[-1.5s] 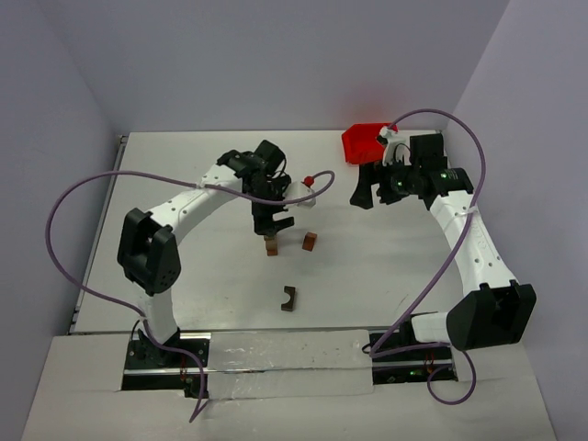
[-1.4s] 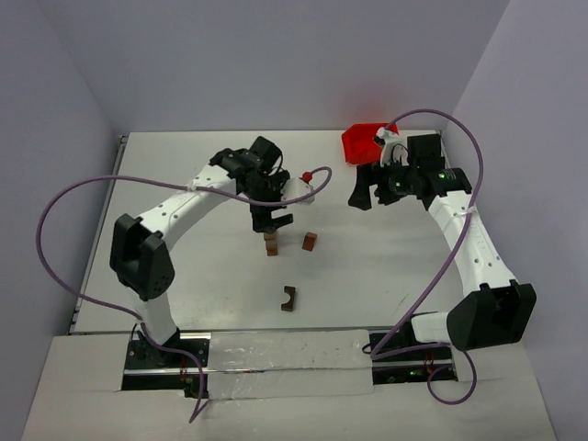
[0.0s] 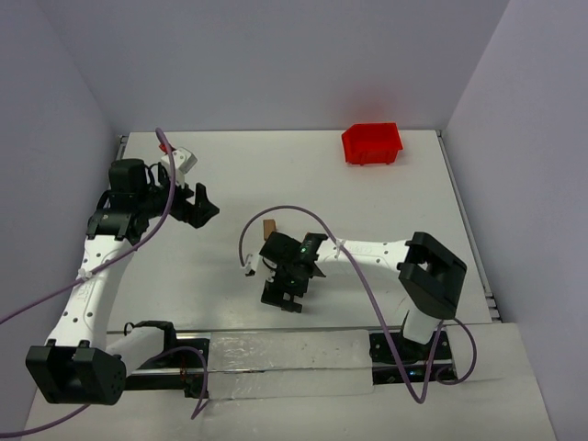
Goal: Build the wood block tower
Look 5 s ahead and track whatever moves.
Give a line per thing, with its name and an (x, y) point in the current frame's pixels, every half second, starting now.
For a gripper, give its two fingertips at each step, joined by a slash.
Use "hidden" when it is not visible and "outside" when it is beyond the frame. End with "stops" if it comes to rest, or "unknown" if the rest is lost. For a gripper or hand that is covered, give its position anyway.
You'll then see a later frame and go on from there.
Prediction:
dark brown arch block: (288, 299) (288, 299) (287, 298) (287, 286) (308, 228) (315, 215) (315, 216) (313, 215) (309, 212) (306, 211) (304, 210)
robot's left gripper: (195, 193)/(218, 208) (190, 192)/(215, 207) (191, 193)/(215, 208) (192, 193)/(216, 208) (224, 188)/(242, 206) (253, 183)/(268, 218) (290, 200)/(295, 237) (304, 203)/(308, 240) (303, 196)/(312, 232) stops
robot's right gripper: (289, 310)/(295, 280) (284, 316)/(290, 287) (283, 312)/(288, 290) (282, 289)/(291, 274) (306, 199)/(312, 210) (309, 197)/(311, 218) (309, 203)/(312, 226) (309, 203)/(312, 227) (303, 202)/(306, 226) (300, 202)/(303, 226) (298, 201)/(301, 226)

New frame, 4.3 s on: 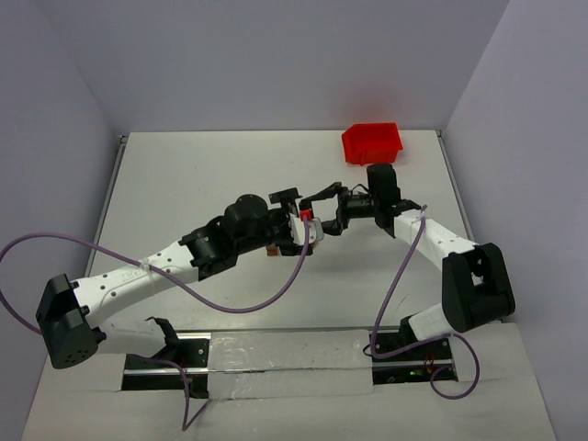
dark brown arch block: (307, 211) (304, 210) (303, 210) (303, 210) (303, 210) hidden (268, 220) stops
robot's left gripper: (302, 197)/(311, 233) (303, 199)/(311, 232) (303, 199)/(310, 228) (303, 203)/(309, 227) (303, 207)/(309, 231) (296, 207)/(302, 231) (271, 201)/(275, 224) (271, 209)/(271, 231) stops
robot's right gripper: (301, 201)/(304, 226) (299, 202)/(302, 226) (298, 200)/(300, 225) (298, 201)/(300, 226) (298, 199)/(301, 230) (307, 196)/(311, 229) (317, 177)/(328, 201) (321, 186)/(337, 201) (326, 183)/(344, 192) stops

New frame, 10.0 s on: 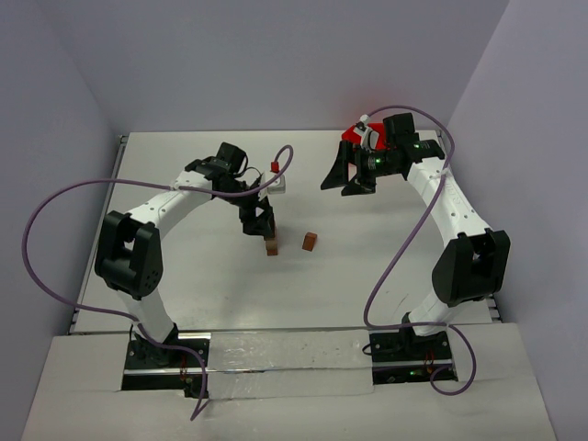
reddish-brown wood block: (310, 241) (310, 241) (310, 241) (310, 241) (310, 241) (310, 241) (312, 238) (317, 222) (307, 217) (289, 222) (276, 224)
robot's left gripper: (270, 211)/(272, 235) (269, 201)/(271, 227) (240, 176)/(258, 201) (216, 173)/(241, 190) (212, 173)/(238, 189) (211, 174)/(237, 190) (211, 176)/(236, 191) (210, 176)/(236, 191) (197, 175)/(226, 185) (193, 174)/(222, 182) (192, 176)/(222, 183)
robot's right gripper: (321, 187)/(340, 193) (318, 190)/(338, 194) (312, 213)/(339, 212) (310, 227)/(337, 230) (300, 235)/(324, 238) (302, 240)/(319, 242) (308, 239)/(319, 240) (314, 221)/(325, 221) (299, 213)/(310, 213) (275, 223)/(287, 222) (270, 222)/(282, 221)

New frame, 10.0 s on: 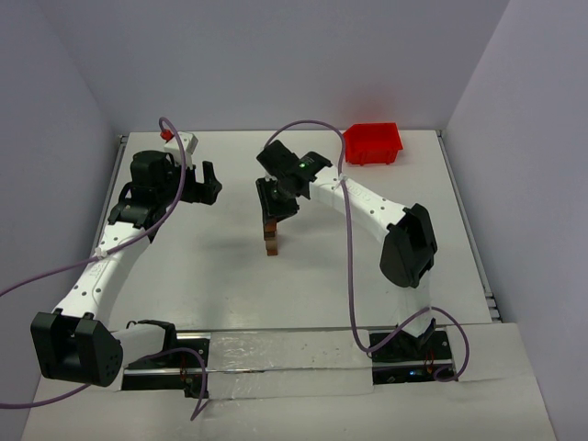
robot's right gripper: (266, 222)/(277, 219) (264, 222)/(278, 219) (258, 224)/(283, 220) (255, 221)/(282, 216) (277, 197)/(293, 191) (291, 217)/(300, 213) (282, 226)/(294, 222) (279, 225)/(295, 220) (278, 222)/(296, 217) (278, 221)/(296, 216) (283, 219)/(303, 213)

